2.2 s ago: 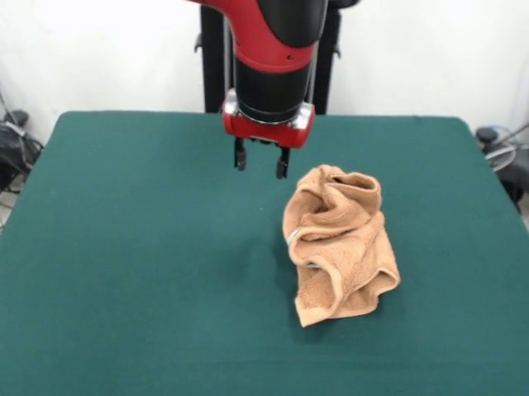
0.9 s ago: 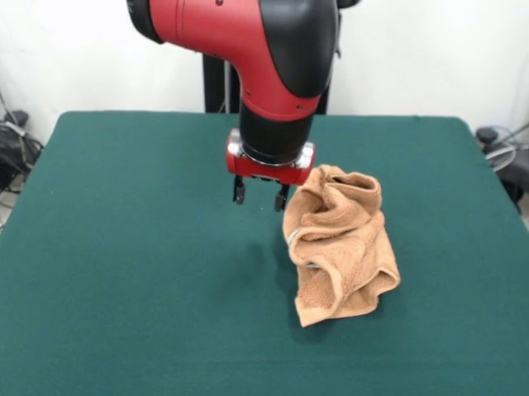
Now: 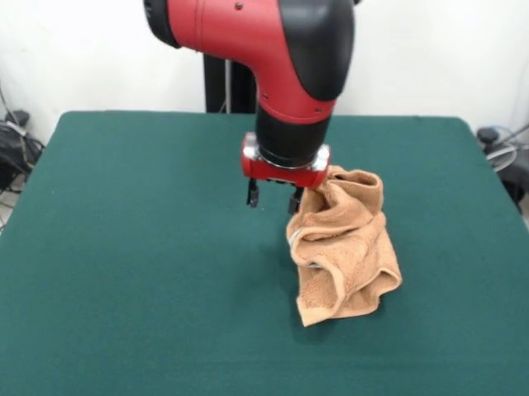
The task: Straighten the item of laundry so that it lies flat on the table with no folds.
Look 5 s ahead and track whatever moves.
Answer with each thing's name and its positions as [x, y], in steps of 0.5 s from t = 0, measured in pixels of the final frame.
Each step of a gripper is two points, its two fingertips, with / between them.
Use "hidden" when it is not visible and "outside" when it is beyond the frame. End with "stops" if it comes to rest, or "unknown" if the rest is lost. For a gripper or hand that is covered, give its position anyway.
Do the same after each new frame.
orange towel: [342, 245] [351, 247] [354, 247] [349, 248] [348, 248] [348, 248] [346, 248] stops
red two-finger gripper: [252, 206]/[293, 215] [279, 208]/[320, 215] [284, 202]/[325, 210] [296, 203]/[338, 210] [300, 204]/[341, 211] [300, 205]/[341, 212] [294, 207]/[335, 214] [276, 212]/[317, 221] [269, 218]/[308, 227] [266, 226]/[305, 235] [263, 235]/[301, 245]

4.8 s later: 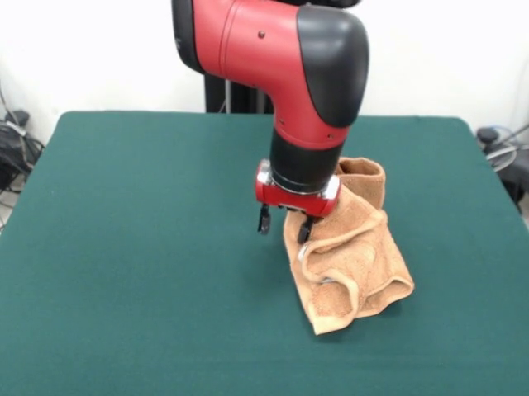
orange towel: [344, 246] [344, 246] [344, 246] [344, 246] [343, 246] [343, 247] [343, 247] [342, 246] [350, 238] [357, 231] [360, 228]
red two-finger gripper: [263, 233]/[302, 243] [262, 238]/[301, 247] [264, 238]/[302, 247] [264, 238]/[302, 247] [269, 240]/[297, 246] [277, 241]/[292, 246] [278, 242]/[290, 246] [277, 242]/[289, 246] [291, 226]/[303, 230] [305, 210]/[316, 214] [315, 200]/[326, 203]

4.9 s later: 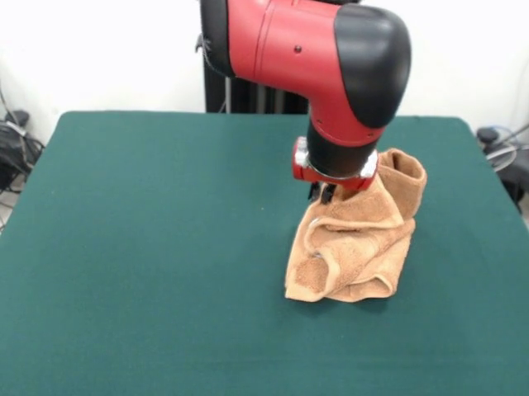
orange towel: [360, 229] [362, 227] [362, 227] [361, 227] [343, 224] [316, 219] [309, 218] [307, 218] [297, 216] [290, 216] [289, 216]
red two-finger gripper: [313, 200]/[325, 204] [321, 197]/[332, 200] [321, 197]/[332, 200] [319, 198]/[330, 201] [296, 197]/[309, 201] [262, 197]/[274, 201] [256, 198]/[269, 202] [253, 199]/[266, 202] [239, 200]/[253, 204] [234, 202]/[248, 206] [237, 204]/[250, 208]

